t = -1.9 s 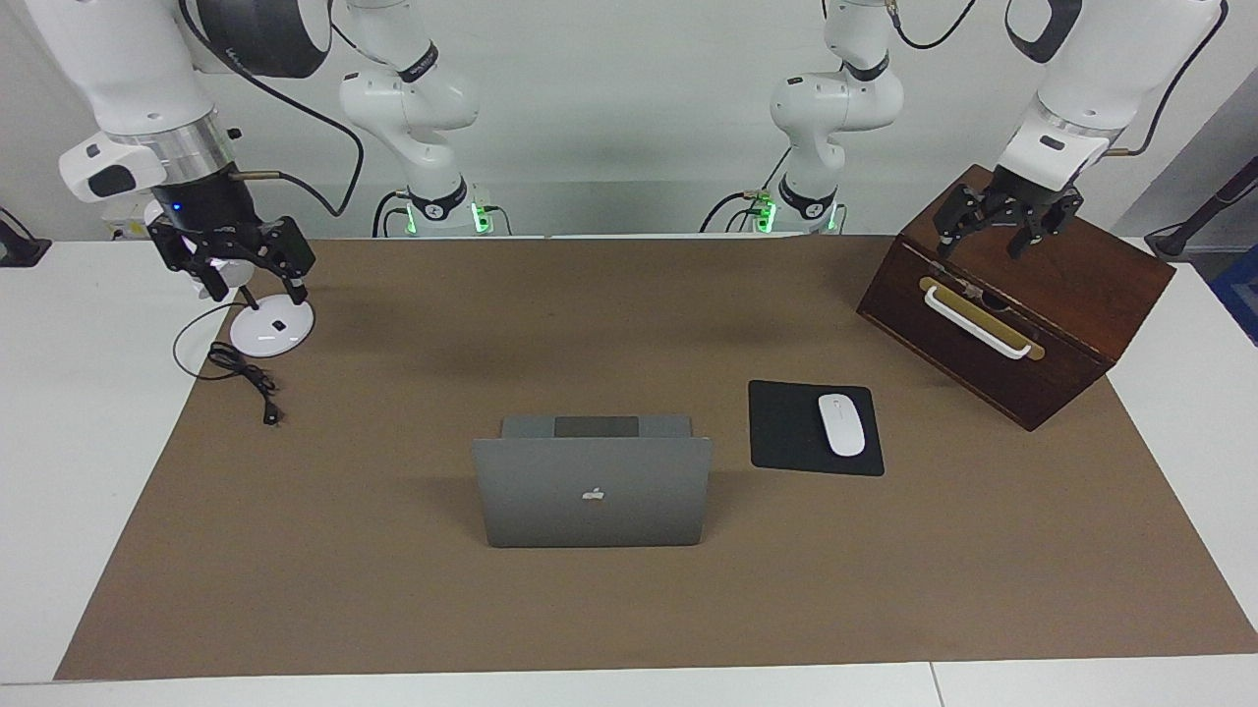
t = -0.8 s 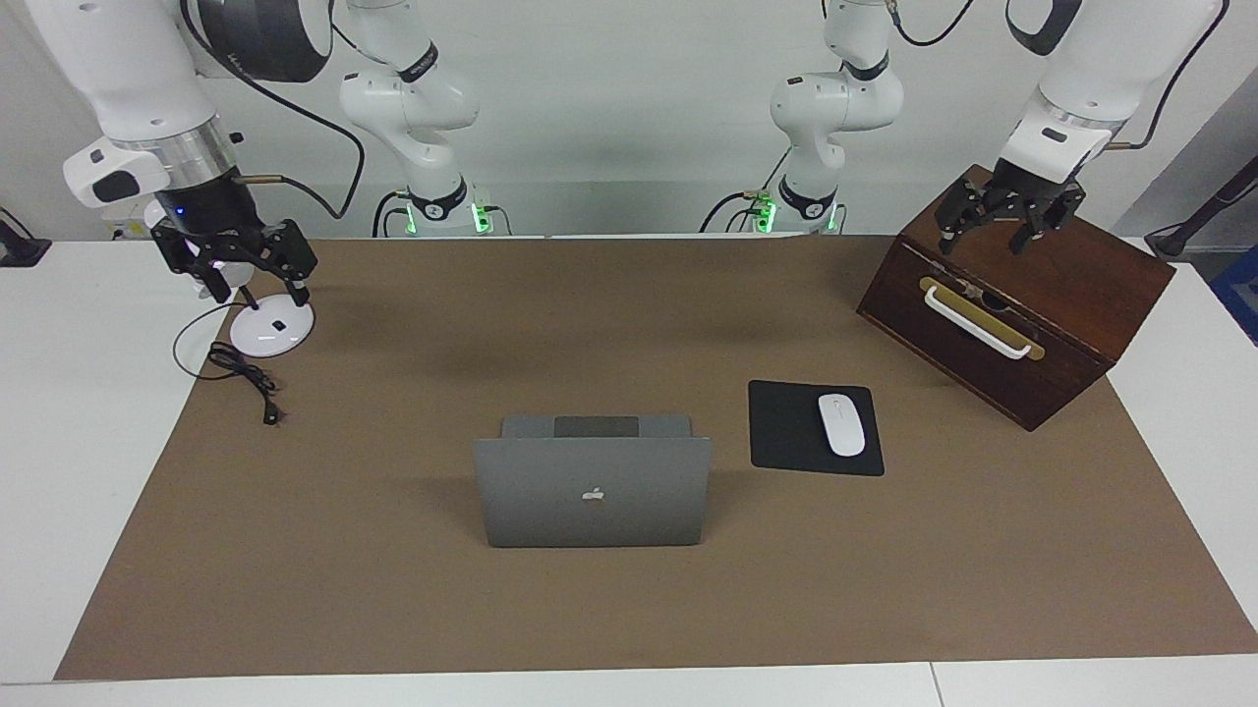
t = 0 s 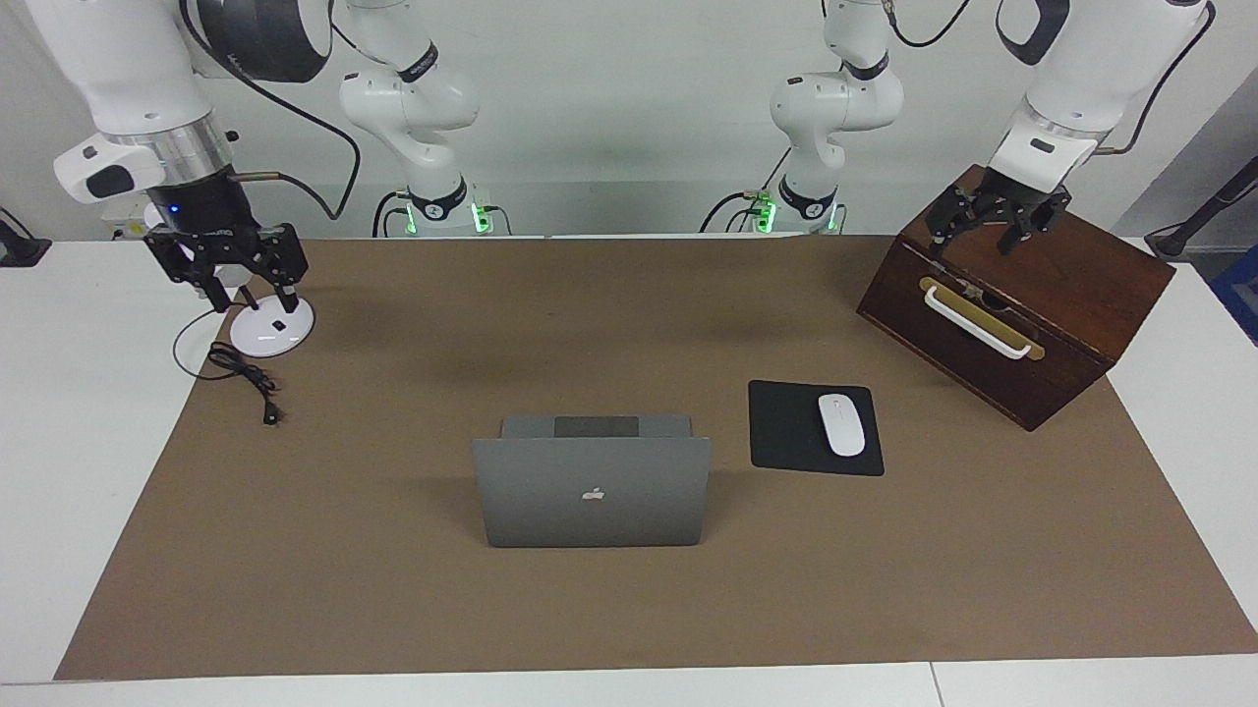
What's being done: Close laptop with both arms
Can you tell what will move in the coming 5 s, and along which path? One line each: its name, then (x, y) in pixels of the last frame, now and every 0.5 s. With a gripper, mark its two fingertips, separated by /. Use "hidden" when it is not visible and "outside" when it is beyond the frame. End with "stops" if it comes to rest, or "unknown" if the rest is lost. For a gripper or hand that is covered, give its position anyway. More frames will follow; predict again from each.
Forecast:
robot's left gripper: (941, 252)/(1003, 249) (960, 265)/(977, 264) (971, 274)/(971, 274) (967, 301)/(967, 301) (888, 351)/(889, 351) (799, 386)/(799, 386) (743, 410)/(743, 410) (689, 421)/(690, 421) (665, 418)/(666, 418) (666, 419)/(667, 419) (677, 432)/(678, 432)
robot's right gripper: (224, 308)/(290, 308) (260, 341)/(264, 341) (318, 375)/(319, 374) (392, 377)/(393, 377) (415, 385)/(415, 385) (401, 390)/(402, 390) (399, 414)/(399, 413) (478, 430)/(479, 430) (541, 420)/(542, 420) (546, 448)/(547, 448) (549, 470)/(549, 470)

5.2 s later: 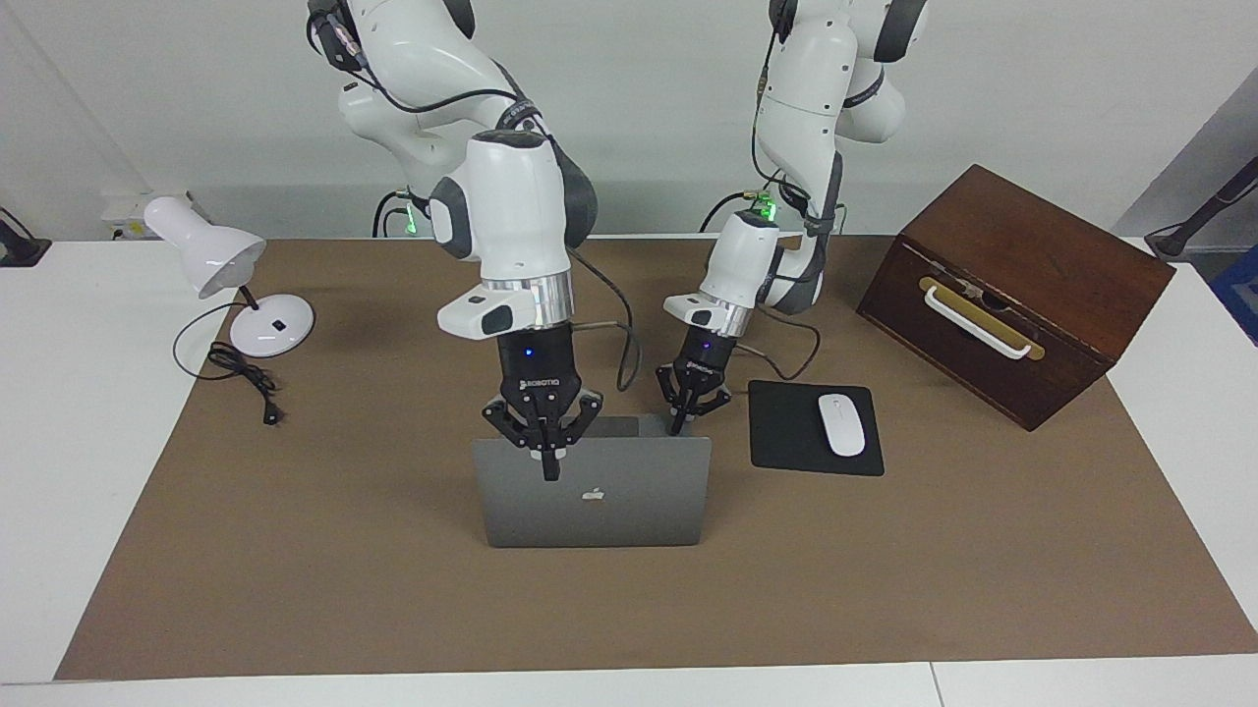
robot's right gripper: (552, 482)/(553, 482) (556, 492)/(557, 492) (564, 484)/(565, 484) (582, 468)/(582, 468) (586, 455)/(587, 455) (592, 447)/(593, 447) stops

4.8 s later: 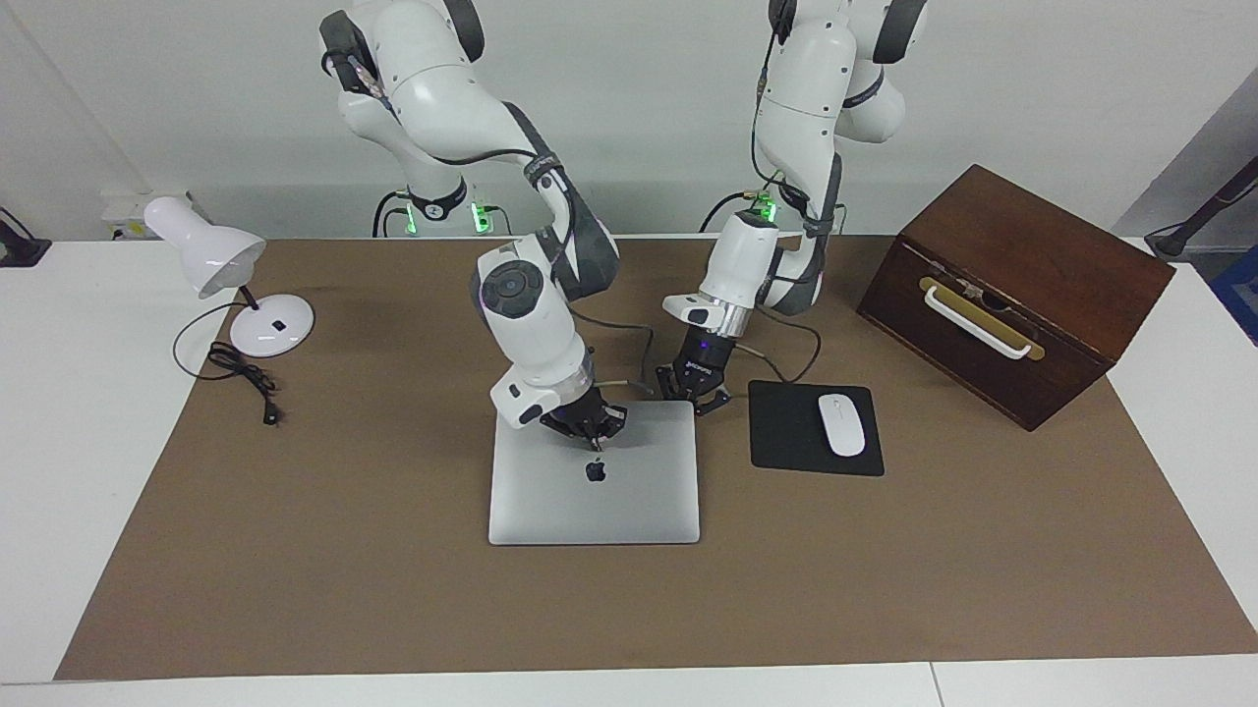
robot's left gripper: (677, 433)/(677, 434) (677, 433)/(677, 434) (677, 433)/(677, 434) (677, 433)/(677, 434) (689, 436)/(690, 436) (727, 403)/(727, 403) (777, 363)/(780, 364) (873, 306)/(924, 313) (919, 293)/(983, 296) (969, 256)/(1036, 255) (959, 257)/(1025, 255)
robot's right gripper: (598, 447)/(598, 447) (598, 449)/(599, 449) (596, 438)/(597, 438) (569, 432)/(569, 432) (473, 408)/(478, 407) (310, 342)/(375, 330) (197, 268)/(289, 256) (214, 265)/(296, 257) (239, 263)/(313, 263) (247, 267)/(320, 268) (249, 270)/(321, 271)

